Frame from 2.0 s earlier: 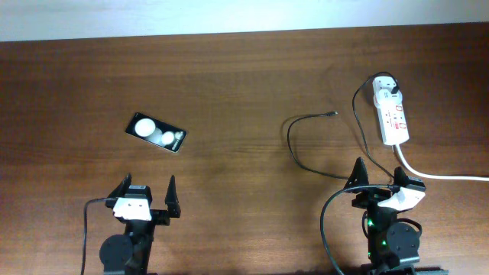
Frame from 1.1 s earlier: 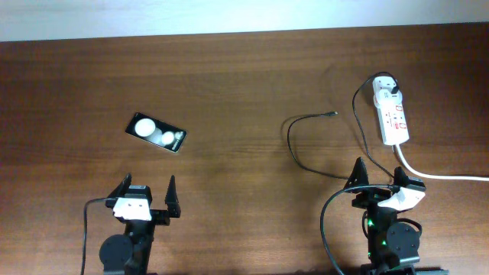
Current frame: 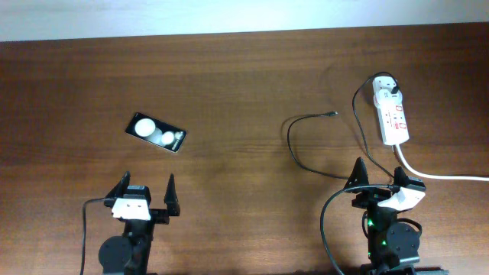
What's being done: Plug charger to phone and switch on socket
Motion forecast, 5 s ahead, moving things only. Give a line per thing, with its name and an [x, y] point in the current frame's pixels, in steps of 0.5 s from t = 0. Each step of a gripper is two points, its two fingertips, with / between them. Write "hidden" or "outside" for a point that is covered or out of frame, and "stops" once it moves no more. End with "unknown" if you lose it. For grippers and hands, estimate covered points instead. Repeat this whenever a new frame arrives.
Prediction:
robot's left gripper: [129, 173]/[170, 174] [120, 178]/[165, 180] [126, 158]/[168, 159] [148, 167]/[187, 172] [127, 143]/[166, 133] [121, 142]/[159, 126] [125, 143]/[158, 121] [134, 129]/[156, 101] [136, 122]/[153, 91] [153, 140]/[169, 113] [143, 141]/[161, 115]

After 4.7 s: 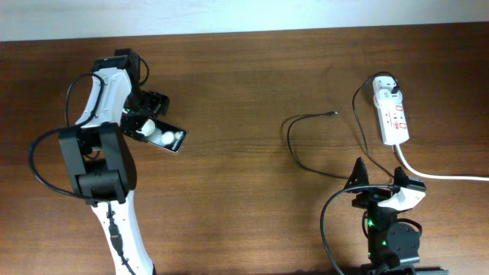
black Galaxy phone: [156, 132] [156, 132] [156, 132] [155, 132] [154, 128] [146, 110] [142, 111] [147, 149] [158, 179] [169, 178] [175, 178]
robot's left gripper: [147, 141]/[165, 115] [143, 146]/[162, 120] [148, 147]/[168, 124] [149, 146]/[162, 125] [146, 135]/[162, 116] [141, 121]/[160, 101] [125, 105]/[149, 84] [121, 147]/[149, 127] [150, 187]/[171, 165] [163, 188]/[177, 160] [164, 188]/[177, 160]
robot's right gripper: [361, 159]/[398, 168] [361, 159]/[398, 168] [361, 159]/[398, 168] [361, 159]/[398, 168] [361, 159]/[398, 168] [361, 159]/[398, 168] [361, 159]/[398, 168] [361, 159]/[398, 168] [361, 159]/[398, 168] [327, 170]/[350, 168] [313, 182]/[318, 184]

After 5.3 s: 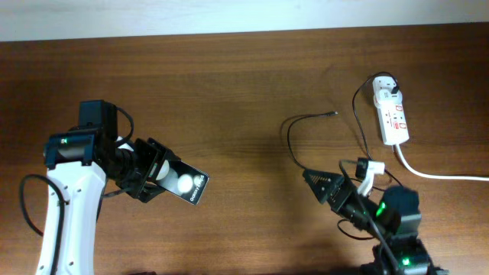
black Galaxy phone: [176, 178] [176, 178] [177, 178] [182, 175] [190, 174] [192, 172] [195, 168] [197, 171] [202, 170] [196, 170] [187, 167]
robot's left gripper: [165, 188]/[178, 160] [165, 188]/[178, 160] [165, 188]/[178, 160] [170, 185]/[180, 156] [182, 185]/[194, 156] [180, 190]/[196, 152] [137, 212]/[170, 186] [159, 196]/[180, 168] [186, 193]/[199, 158] [191, 179]/[194, 163] [184, 164]/[184, 164]
robot's right gripper: [305, 172]/[318, 181] [266, 167]/[282, 176] [236, 159]/[252, 161] [193, 173]/[205, 174] [198, 171]/[202, 172] [196, 180]/[196, 181] [205, 171]/[205, 171] [212, 170]/[212, 170] [217, 173]/[217, 174] [204, 173]/[204, 174] [206, 165]/[208, 188]

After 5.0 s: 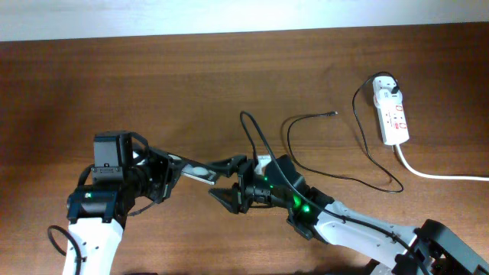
black Galaxy phone: [187, 167] [193, 170] [209, 181] [209, 181] [209, 181] [209, 181] [208, 182] [208, 183] [208, 185] [210, 182] [222, 154]
black charger cable: [350, 144] [350, 144] [350, 144] [350, 144] [350, 144] [345, 151] [342, 158] [345, 166] [346, 168] [344, 171] [338, 179]
robot's left gripper: [184, 164]/[184, 164] [198, 170]/[198, 170] [209, 178]/[209, 178] [209, 178]/[209, 178] [209, 178]/[209, 178] [209, 180]/[209, 180] [209, 180]/[209, 180] [207, 180]/[207, 180] [207, 183]/[207, 183] [207, 185]/[207, 185] [221, 150]/[221, 150]
robot's right gripper: [206, 165]/[208, 188] [231, 199]/[250, 219] [249, 160]/[271, 173] [280, 130]/[302, 147] [280, 106]/[300, 123] [315, 111]/[318, 115] [263, 167]/[263, 167] [255, 172]/[274, 172] [269, 170]/[272, 170] [262, 174]/[262, 174] [271, 204]/[271, 204]

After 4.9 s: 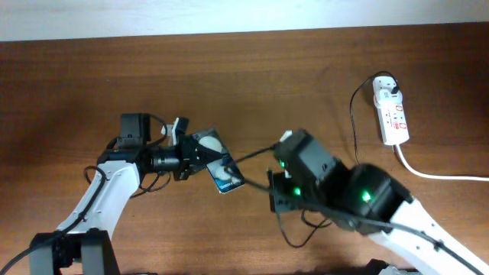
black Galaxy phone: [219, 160] [238, 130] [238, 131] [238, 133] [237, 135] stops
robot's left gripper: [219, 156]/[219, 156] [240, 126]/[240, 126] [240, 127]/[240, 127] [240, 128]/[240, 128] [240, 132]/[240, 132] [240, 135]/[240, 135] stops
robot's right gripper: [272, 190]/[272, 190] [274, 245]/[274, 245] [261, 256]/[261, 256] [262, 255]/[262, 255] [258, 214]/[259, 214] [249, 202]/[250, 202] stops

